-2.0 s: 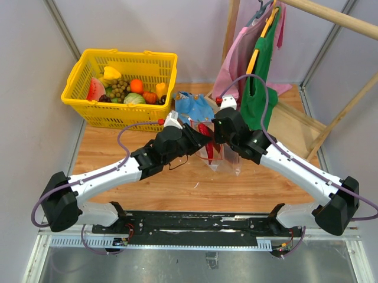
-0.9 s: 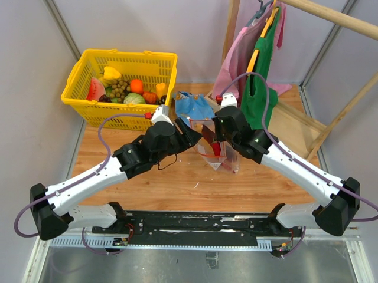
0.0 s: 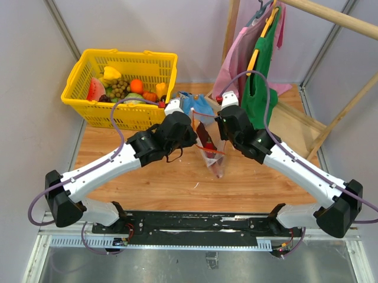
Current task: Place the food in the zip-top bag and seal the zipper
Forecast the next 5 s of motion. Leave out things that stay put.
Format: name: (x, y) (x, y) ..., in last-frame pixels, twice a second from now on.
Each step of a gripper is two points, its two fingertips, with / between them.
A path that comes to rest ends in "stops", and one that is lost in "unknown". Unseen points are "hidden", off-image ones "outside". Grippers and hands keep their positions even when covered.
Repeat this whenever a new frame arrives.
clear zip-top bag with orange zipper: (210, 143) (213, 138) (218, 141) (221, 141) (221, 142) stops
red chili pepper: (211, 153) (211, 150) (221, 152) (224, 151) (225, 152) stops
dark red and orange food slice: (203, 134) (206, 130) (215, 133) (217, 134) (217, 136) (217, 137) (217, 137) stops
round yellow fruit: hidden hidden hidden hidden hidden hidden hidden hidden hidden (140, 98) (149, 95)
robot's left gripper: (196, 134)/(196, 134) (195, 130)/(195, 130) (194, 133)/(198, 134) (172, 116)/(187, 116) (137, 91)/(155, 88) (127, 97)/(146, 94) (130, 111)/(149, 109) (133, 113)/(150, 112) (133, 111)/(149, 109) (130, 96)/(146, 94) (143, 89)/(160, 87)
robot's right gripper: (223, 125)/(223, 125) (231, 119)/(231, 118) (230, 121)/(230, 121) (230, 121)/(230, 121) (228, 122)/(229, 122) (228, 123)/(228, 123) (228, 124)/(228, 124) (227, 124)/(228, 124) (227, 124)/(227, 124) (226, 125)/(227, 125) (224, 126)/(224, 126)

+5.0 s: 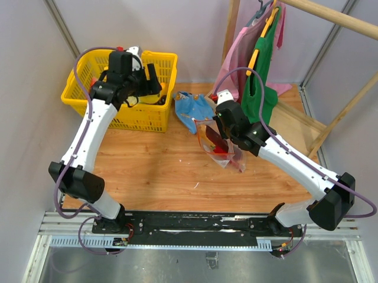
round yellow fruit: (150, 95) (177, 113) (196, 129) (206, 140) (215, 151) (226, 162) stops
robot's left gripper: (144, 90)/(161, 88) (172, 107)/(187, 107) (194, 125)/(208, 126) (201, 132)/(215, 135) (200, 136)/(215, 139) (198, 135)/(215, 138) (181, 125)/(201, 127) (145, 104)/(168, 103) (124, 92)/(145, 87) (113, 98)/(133, 93) (116, 113)/(134, 108)
robot's right gripper: (224, 126)/(224, 126) (221, 127)/(221, 127) (218, 129)/(219, 129) (216, 129)/(217, 129) (216, 129)/(216, 129) (216, 128)/(216, 128) (216, 129)/(216, 129) (215, 129)/(216, 129) (217, 128)/(217, 128) stops

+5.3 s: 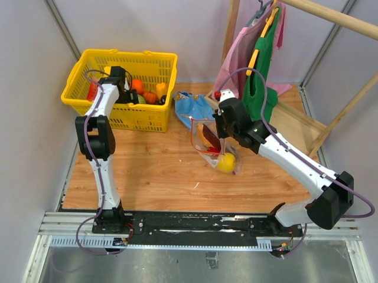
yellow mango: hidden hidden (124, 102) (126, 94) (150, 93) (174, 109) (190, 125) (204, 140) (208, 148) (208, 152) (207, 154)
robot's left gripper: (121, 118)/(137, 114) (123, 117)/(136, 113) (119, 104)/(132, 100) (116, 89)/(130, 84) (145, 87)/(160, 86) (169, 104)/(183, 105) (187, 122)/(200, 123) (199, 134)/(211, 135) (204, 142)/(217, 143) (196, 142)/(213, 143) (181, 142)/(198, 142)

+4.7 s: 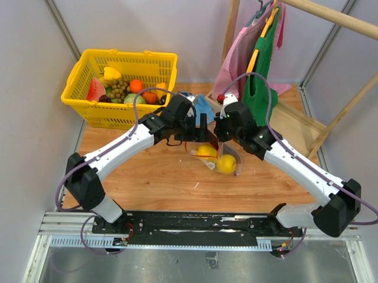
dark red and orange food slice: (210, 140) (209, 139) (206, 138) (203, 137) (204, 138) (205, 138) (212, 135) (217, 135) (219, 136) (217, 136) (216, 137)
yellow mango: (207, 153) (207, 154) (209, 152) (211, 148) (212, 148) (214, 148) (219, 148) (223, 149) stops
robot's left gripper: (192, 139)/(209, 139) (179, 150)/(194, 150) (191, 148)/(191, 148) (195, 142)/(195, 142) (198, 148)/(198, 148) (196, 146)/(196, 146) (193, 147)/(195, 147) (177, 129)/(188, 129) (140, 97)/(158, 94) (133, 92)/(151, 87) (142, 107)/(158, 103)
robot's right gripper: (215, 130)/(215, 130) (215, 130)/(215, 130) (216, 130)/(217, 130) (226, 128)/(227, 127) (216, 129)/(216, 129) (225, 125)/(226, 125) (229, 127)/(229, 126) (229, 128)/(230, 127) (229, 128)/(229, 128) stops

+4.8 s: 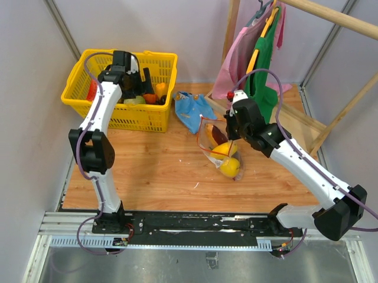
clear zip-top bag with orange zipper: (220, 147) (218, 148) (217, 150) (217, 149) (218, 149) (218, 149) (216, 149) (213, 149) stops
dark red and orange food slice: (217, 137) (214, 137) (212, 138) (212, 138) (213, 138) (215, 138) (212, 138) (209, 140) stops
round yellow fruit: (230, 167) (228, 168) (227, 168) (227, 168) (228, 167) (228, 167) (227, 166) (225, 165) stops
yellow mango: (224, 150) (222, 151) (220, 152) (220, 151) (221, 151) (222, 151) (219, 151) (216, 151) stops
peach: hidden hidden hidden hidden hidden (144, 88) (169, 102) (195, 122) (201, 138) (200, 145) (199, 148)
robot's left gripper: (136, 97)/(154, 93) (143, 109)/(159, 104) (150, 119)/(164, 113) (152, 119)/(164, 114) (144, 107)/(158, 102) (133, 91)/(149, 86) (159, 98)/(176, 98) (189, 120)/(205, 126) (197, 133)/(213, 140) (194, 138)/(210, 145) (188, 136)/(208, 142)
robot's right gripper: (227, 129)/(227, 129) (226, 130)/(226, 130) (224, 131)/(225, 131) (224, 131)/(225, 130) (224, 129)/(224, 129) (223, 129)/(224, 129) (220, 129)/(220, 129) (217, 130)/(217, 130) (216, 130)/(216, 130) stops

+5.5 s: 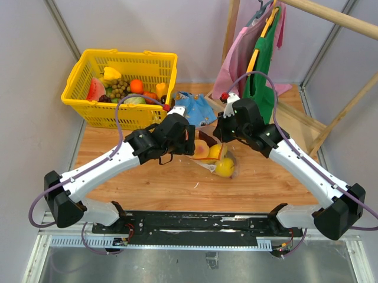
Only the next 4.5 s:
clear zip-top bag with orange zipper: (213, 151) (212, 150) (211, 153) (212, 149) (213, 148) (214, 149) (213, 150) (215, 150) (222, 154) (222, 153)
dark red and orange food slice: (207, 140) (203, 141) hidden (201, 139) (201, 140) (201, 143) (201, 144) (201, 143) (210, 154) (210, 154)
round yellow fruit: (224, 167) (221, 169) (217, 174) (220, 169) (223, 168) (225, 168) (226, 169) (227, 168) (243, 157) (243, 159)
yellow mango: (215, 153) (213, 154) (211, 157) (212, 153) (214, 152) (215, 152) (216, 153) (217, 152) (227, 154) (227, 155)
peach: (199, 150) (204, 146) (206, 142) (202, 144) (200, 147) (200, 148) (201, 148) (203, 147) (213, 160) (212, 160)
robot's left gripper: (177, 145)/(194, 147) (188, 150)/(188, 150) (197, 143)/(197, 143) (190, 151)/(190, 151) (196, 152)/(196, 152) (194, 151)/(194, 151) (195, 148)/(195, 148) (194, 147)/(194, 147) (180, 133)/(189, 133) (144, 99)/(161, 96)
robot's right gripper: (213, 133)/(214, 133) (213, 134)/(214, 134) (225, 131)/(225, 131) (226, 127)/(227, 126) (219, 130)/(221, 129) (219, 135)/(232, 130) (228, 148)/(234, 145) (234, 139)/(235, 139) stops

